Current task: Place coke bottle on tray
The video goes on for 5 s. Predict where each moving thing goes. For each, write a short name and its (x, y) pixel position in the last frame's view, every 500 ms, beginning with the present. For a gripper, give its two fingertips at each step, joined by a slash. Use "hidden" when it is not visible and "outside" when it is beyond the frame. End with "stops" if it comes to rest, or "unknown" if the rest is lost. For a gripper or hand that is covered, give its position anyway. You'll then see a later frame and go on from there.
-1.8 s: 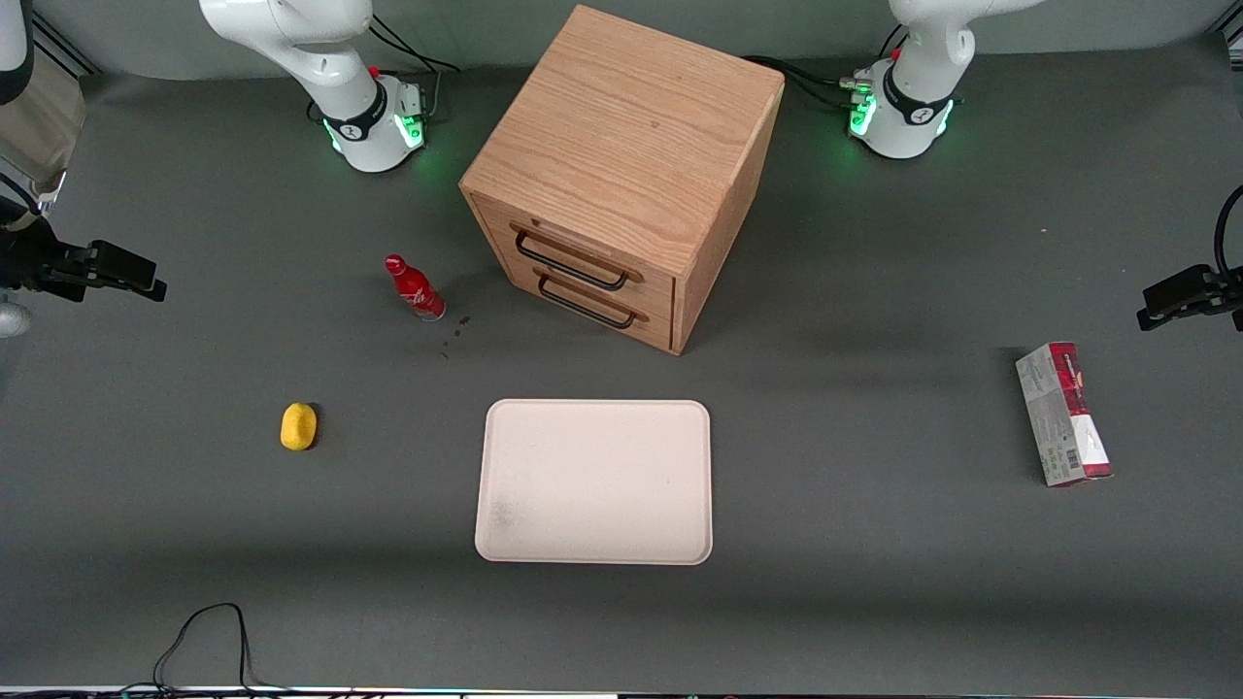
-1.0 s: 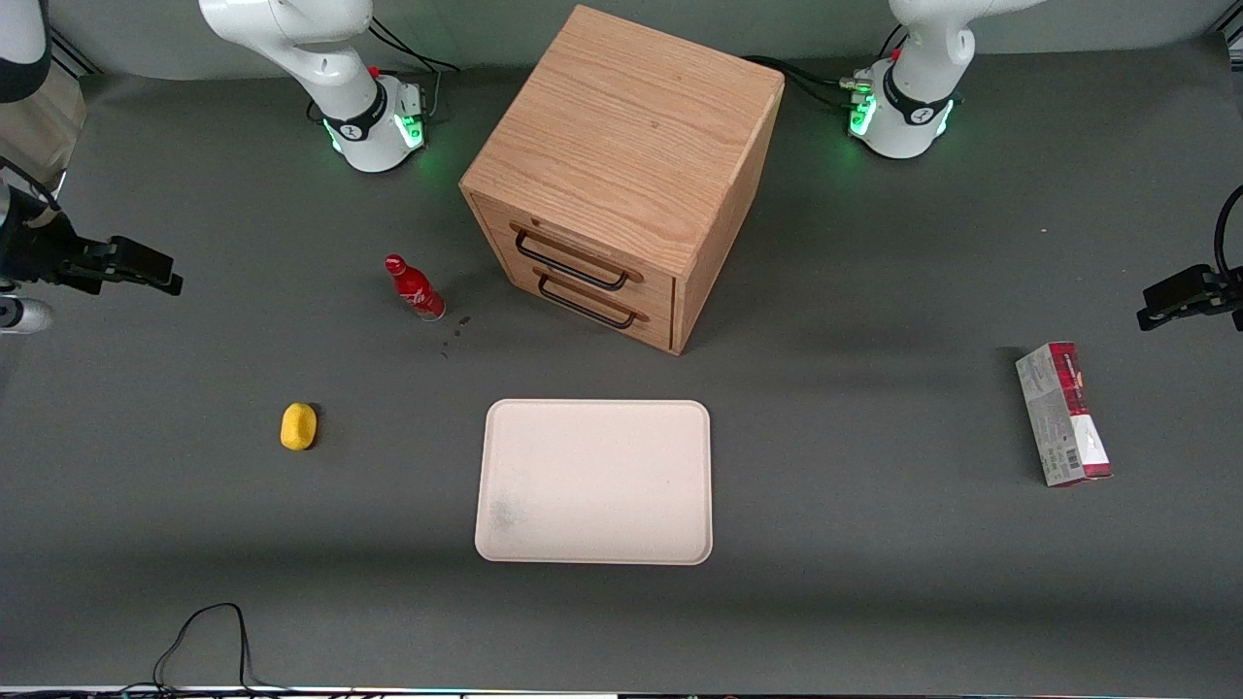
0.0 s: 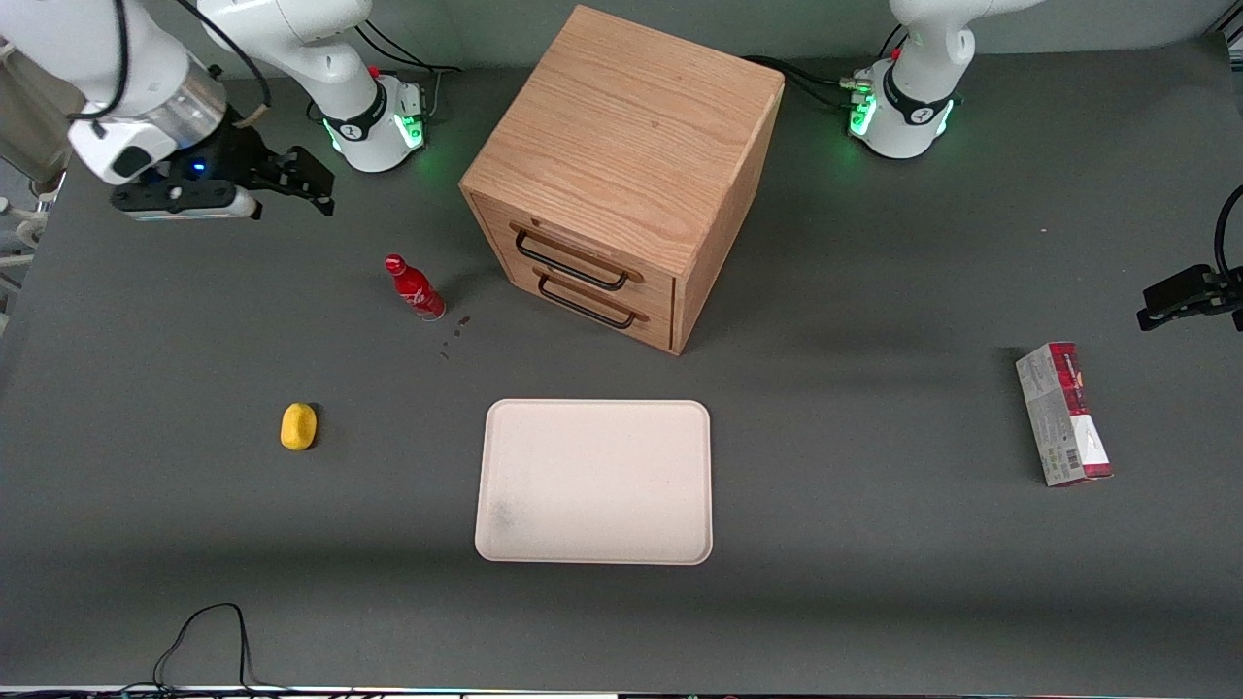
red coke bottle: (416, 289) (416, 289) (416, 289) (416, 289) (416, 289) (416, 289) (416, 289) (412, 289) (395, 284) (344, 257) (326, 265)
gripper: (262, 214)/(329, 210) (317, 194)/(381, 186) (327, 215)/(387, 209) (357, 248)/(412, 245) (369, 267)/(421, 268) (371, 269)/(423, 270) (381, 271)/(418, 273) (388, 274)/(406, 275) (367, 266)/(386, 267) (301, 234)/(323, 235) (268, 215)/(292, 216)

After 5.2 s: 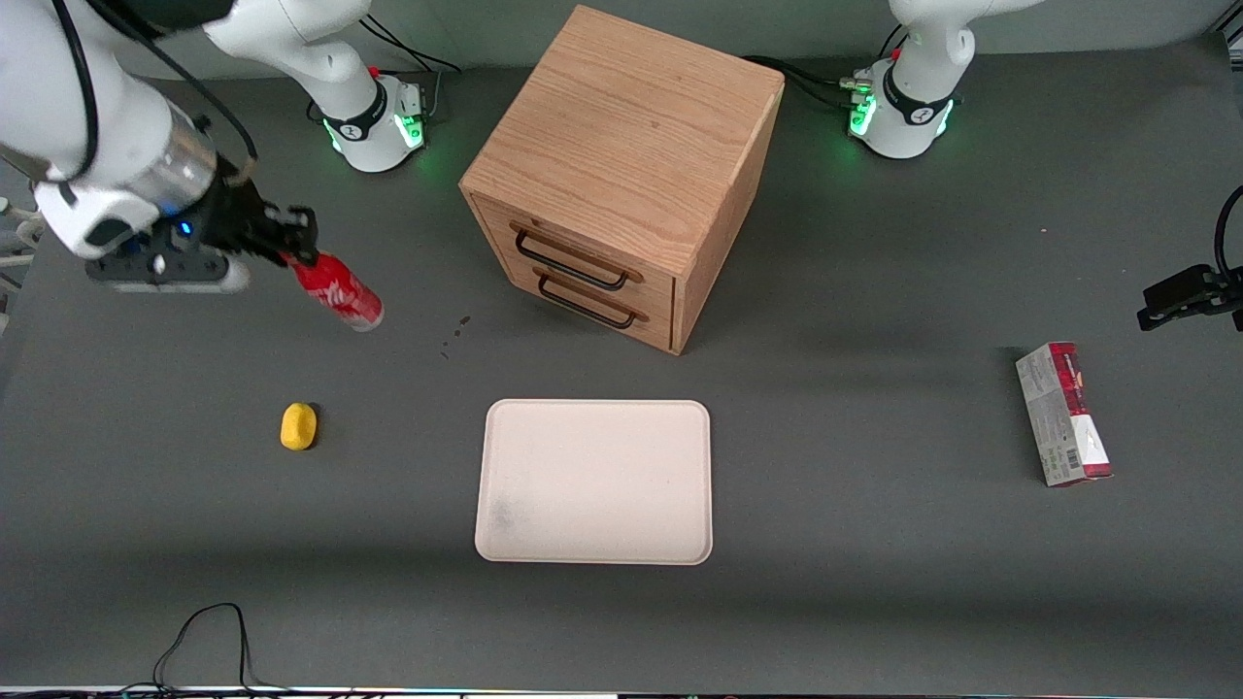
red coke bottle: (336, 287) (418, 412) (461, 456) (488, 473) (503, 497) stops
gripper: (292, 263)/(316, 263) (379, 401)/(403, 400) (422, 442)/(445, 441) (455, 462)/(477, 460) (474, 486)/(494, 484) (478, 491)/(498, 490) (454, 489)/(509, 487) (398, 425)/(467, 421) (304, 336)/(382, 336) (202, 321)/(274, 325) (139, 302)/(209, 306)

